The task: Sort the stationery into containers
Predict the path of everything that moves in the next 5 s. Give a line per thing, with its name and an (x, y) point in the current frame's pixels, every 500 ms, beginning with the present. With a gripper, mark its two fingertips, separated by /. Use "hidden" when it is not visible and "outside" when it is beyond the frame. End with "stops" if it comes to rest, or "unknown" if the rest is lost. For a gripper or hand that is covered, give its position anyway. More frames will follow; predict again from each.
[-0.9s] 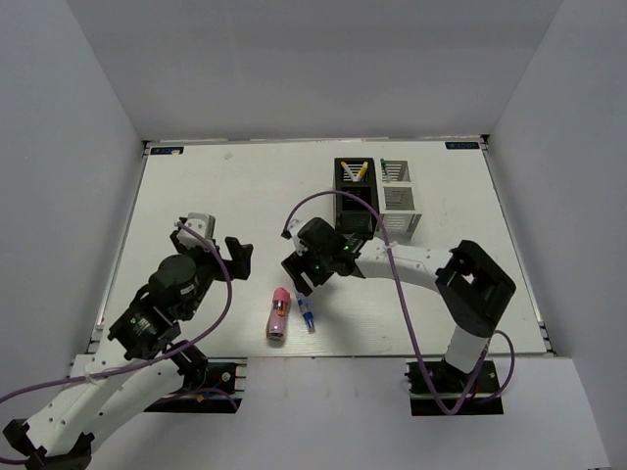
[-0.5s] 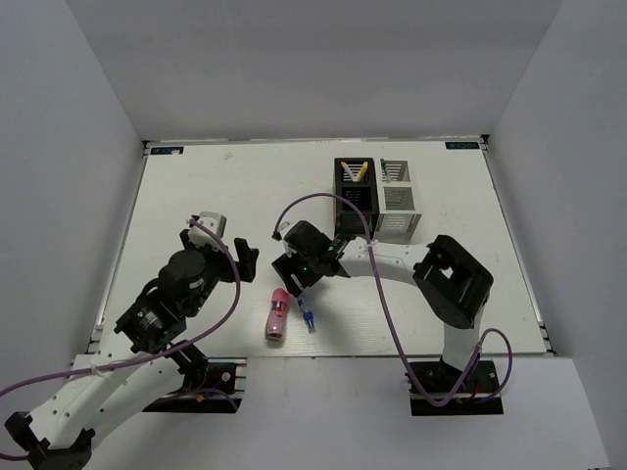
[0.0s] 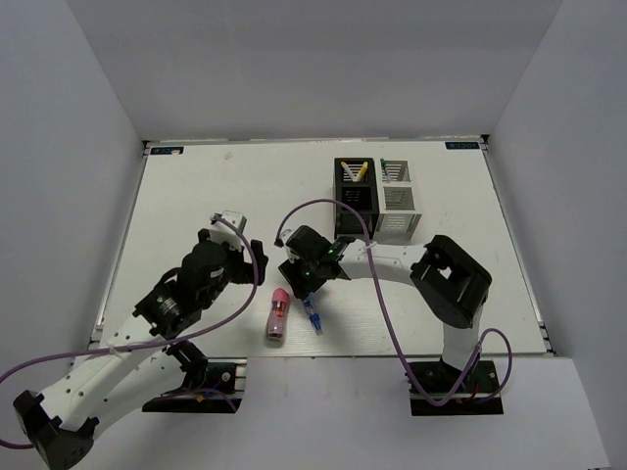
pink-capped clear tube: (278, 314) (278, 314) (278, 314) (278, 314) (278, 314) (278, 314) (278, 313) (286, 293) (328, 210) (355, 186) (358, 199)
small clear and blue glue bottle: (312, 313) (321, 313) (348, 277) (386, 213) (403, 193) (404, 199) stops
robot's left gripper: (234, 249)/(266, 256) (241, 256)/(273, 264) (248, 263)/(279, 273) (251, 265)/(281, 275) (254, 267)/(283, 278) (254, 283)/(283, 292) (264, 294)/(291, 303) (285, 283)/(300, 287) (329, 183)/(344, 190) (353, 160)/(368, 167) (359, 165)/(374, 171)
robot's right gripper: (296, 295)/(308, 285) (301, 300)/(309, 292) (323, 249)/(330, 239) (376, 185)/(388, 178) (400, 156)/(412, 151) (397, 169)/(419, 159) (401, 192)/(403, 190) (397, 218)/(404, 211) (403, 233)/(403, 233) (408, 236)/(408, 236) (411, 237)/(412, 236)

